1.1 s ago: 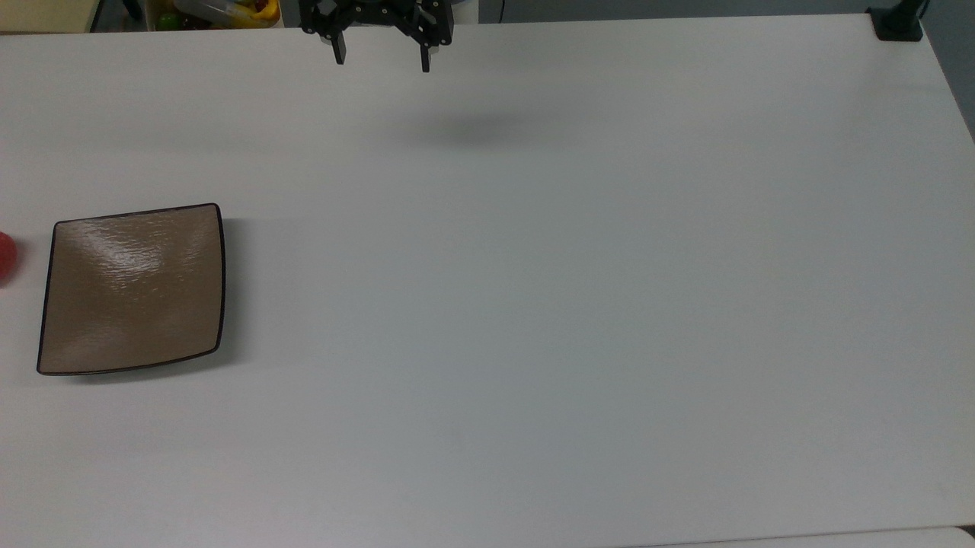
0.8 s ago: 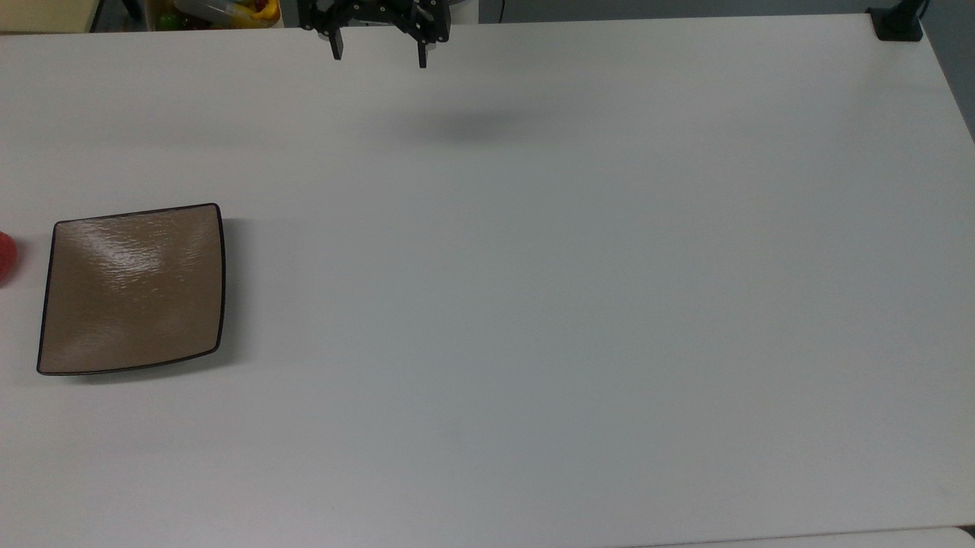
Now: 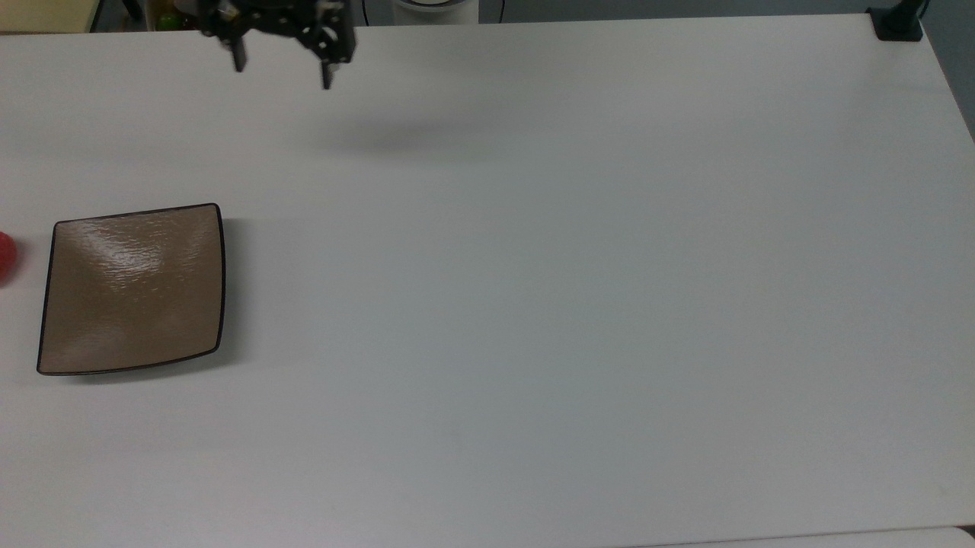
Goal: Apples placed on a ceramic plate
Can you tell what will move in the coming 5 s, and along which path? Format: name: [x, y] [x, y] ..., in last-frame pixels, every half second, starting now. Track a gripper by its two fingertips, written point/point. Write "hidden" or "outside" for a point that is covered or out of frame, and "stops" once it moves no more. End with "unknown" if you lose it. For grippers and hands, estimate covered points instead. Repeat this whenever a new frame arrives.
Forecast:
red apple: [0, 259] [0, 259] [0, 259] [0, 259] [0, 259] [0, 259] hidden hidden [0, 268] [104, 300] [134, 287]
gripper: [245, 68]/[324, 82] [86, 119]/[161, 148] outside/[46, 191] outside/[2, 222] outside outside outside outside outside [34, 256]/[96, 290] [37, 250]/[101, 285]

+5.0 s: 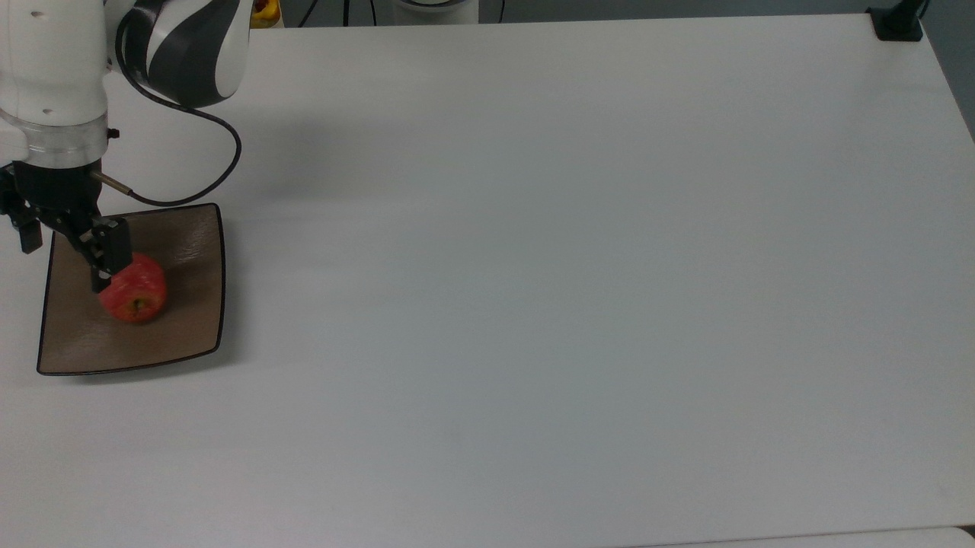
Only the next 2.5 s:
gripper: [35, 252]/[100, 287] [67, 163]/[135, 199] [178, 43]/[258, 70] [313, 21]/[394, 28] [359, 44]/[439, 43] [359, 44]/[439, 42]

